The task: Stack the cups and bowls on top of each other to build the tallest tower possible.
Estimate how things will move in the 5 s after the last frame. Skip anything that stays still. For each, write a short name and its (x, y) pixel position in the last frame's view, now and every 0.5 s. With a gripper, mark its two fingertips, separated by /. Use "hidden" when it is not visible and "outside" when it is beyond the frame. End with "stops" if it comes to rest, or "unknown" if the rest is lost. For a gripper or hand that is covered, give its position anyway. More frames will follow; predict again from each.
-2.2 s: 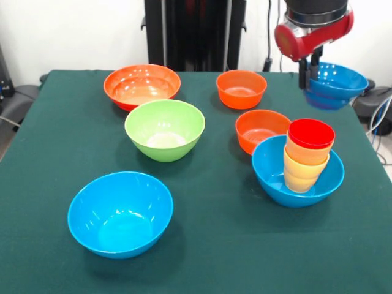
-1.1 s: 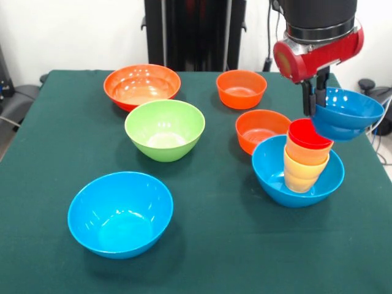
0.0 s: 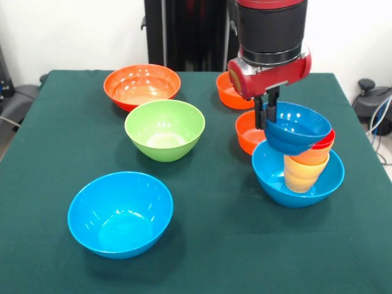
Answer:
small blue bowl: (296, 127) (295, 127) (298, 118) (311, 117) (310, 117) (307, 116) (304, 110) (304, 106) (306, 101) (308, 97) (314, 98)
orange cup with red interior: (308, 148) (311, 148) (315, 139) (318, 138) (313, 140) (308, 146) stops
yellow cup: (304, 167) (306, 167) (307, 161) (308, 160) (306, 161) (303, 165) stops
gripper: (271, 126)/(271, 126) (265, 124)/(265, 124) (274, 117)/(274, 117) (286, 114)/(286, 114) (284, 115)/(284, 115) (279, 114)/(279, 114) (276, 106)/(276, 106) (276, 105)/(276, 105) (279, 99)/(279, 99) (282, 96)/(282, 96) (286, 98)/(286, 98)

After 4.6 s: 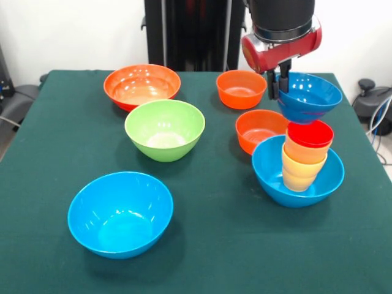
small blue bowl: (308, 97) (315, 98) (326, 100) (329, 102) (318, 106) (309, 108) (311, 108) (317, 108) (322, 108) (321, 109) (314, 114)
gripper: (283, 96)/(283, 96) (288, 98)/(288, 98) (301, 98)/(301, 98) (307, 100)/(307, 100) (293, 105)/(293, 105) (283, 107)/(283, 107) (285, 107)/(285, 107) (293, 106)/(293, 106) (300, 105)/(300, 105) (298, 105)/(298, 105) (303, 106)/(291, 111)

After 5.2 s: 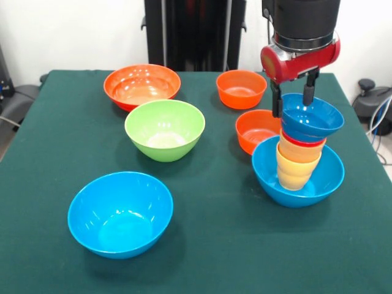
gripper: (308, 106)/(286, 114) (308, 108)/(285, 117) (306, 108)/(287, 115) (294, 104)/(294, 104) (294, 92)/(294, 92) (304, 92)/(304, 92) (315, 96)/(315, 96) (303, 98)/(303, 98) (288, 101)/(288, 101) (289, 107)/(289, 107) (297, 103)/(297, 103)

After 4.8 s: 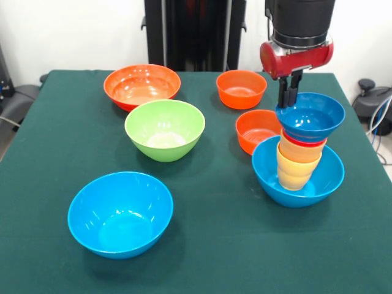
gripper: (291, 106)/(291, 106) (306, 100)/(306, 100) (316, 98)/(316, 98) (284, 93)/(284, 93) (204, 84)/(204, 84) (179, 104)/(179, 104) (206, 136)/(187, 141) (204, 143)/(180, 150) (187, 144)/(164, 150) (186, 131)/(162, 137) (197, 112)/(174, 117)

